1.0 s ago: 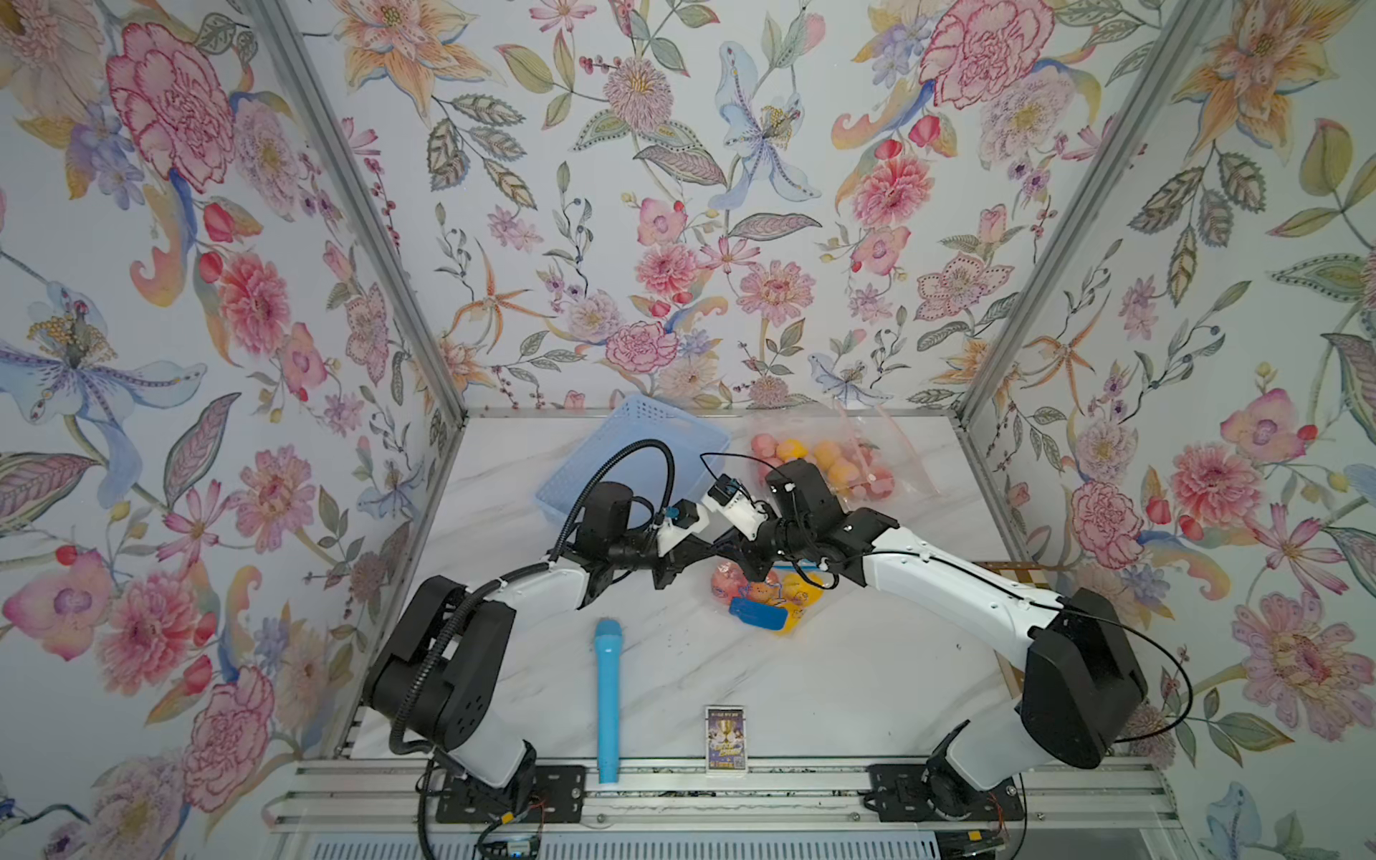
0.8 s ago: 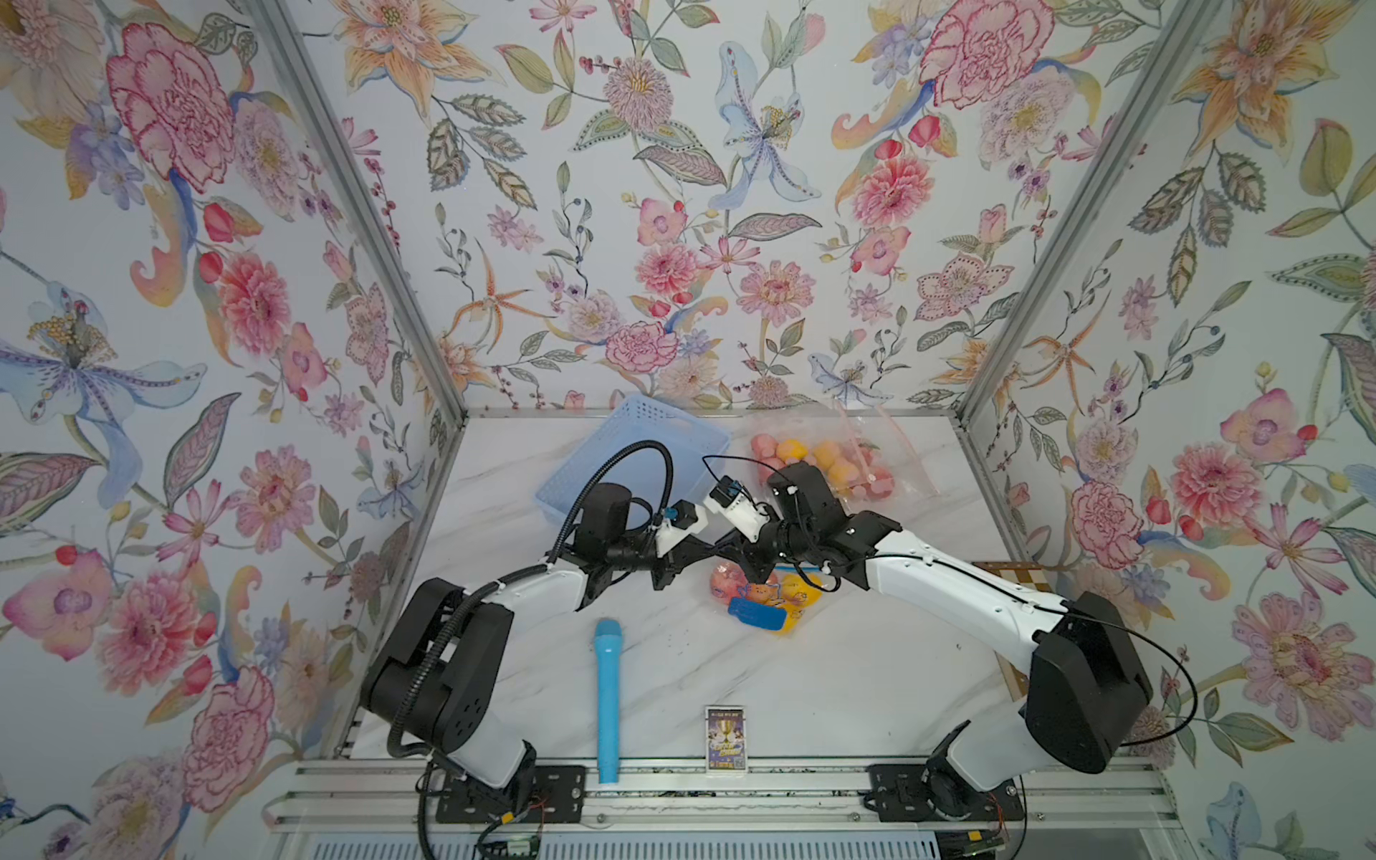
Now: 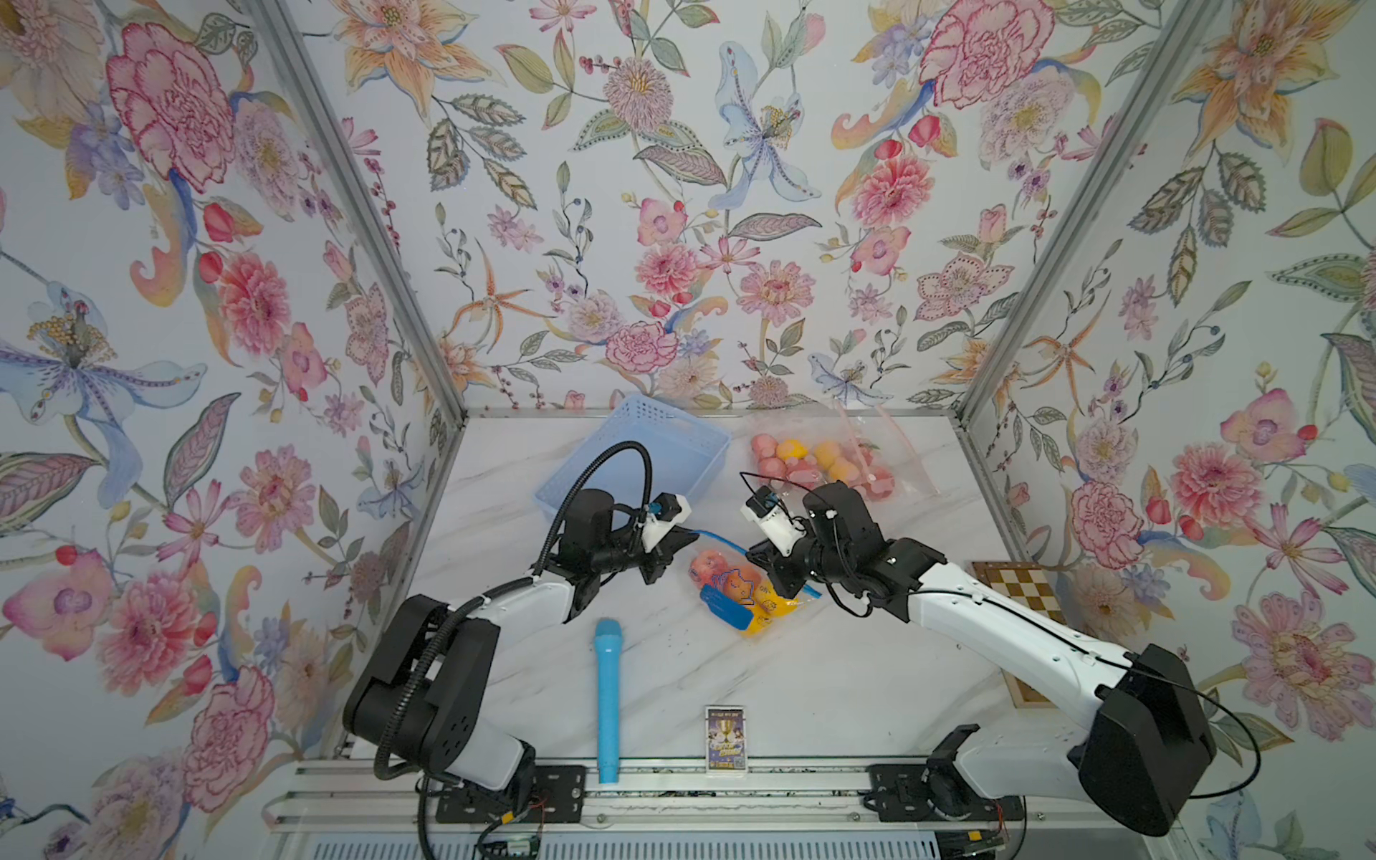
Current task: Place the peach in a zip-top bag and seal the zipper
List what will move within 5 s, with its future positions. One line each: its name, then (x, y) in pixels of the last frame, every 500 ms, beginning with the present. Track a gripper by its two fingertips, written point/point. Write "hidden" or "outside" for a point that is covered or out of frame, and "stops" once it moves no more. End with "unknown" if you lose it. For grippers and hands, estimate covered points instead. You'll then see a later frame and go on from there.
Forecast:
zip-top bag with blue zipper: (746, 580) (740, 571) (733, 561) (718, 551) (718, 555) (757, 542) (780, 538) (803, 535) (826, 531) stops
robot's left gripper: (695, 534)/(696, 535) (682, 521)/(682, 522) (678, 517)/(679, 518) (677, 513)/(678, 514) (678, 518)/(680, 520) (645, 481)/(675, 508) (609, 474)/(653, 499) (591, 474)/(641, 495) (528, 506)/(590, 510) (477, 552)/(537, 540) (482, 545)/(539, 535)
robot's right gripper: (749, 556)/(750, 555) (778, 562)/(779, 561) (793, 562)/(799, 558) (750, 554)/(785, 525) (730, 542)/(741, 531) (769, 535)/(769, 534) (831, 529)/(831, 529) (824, 528)/(853, 514) (858, 513)/(919, 509) (913, 549)/(972, 572) (928, 536)/(984, 561)

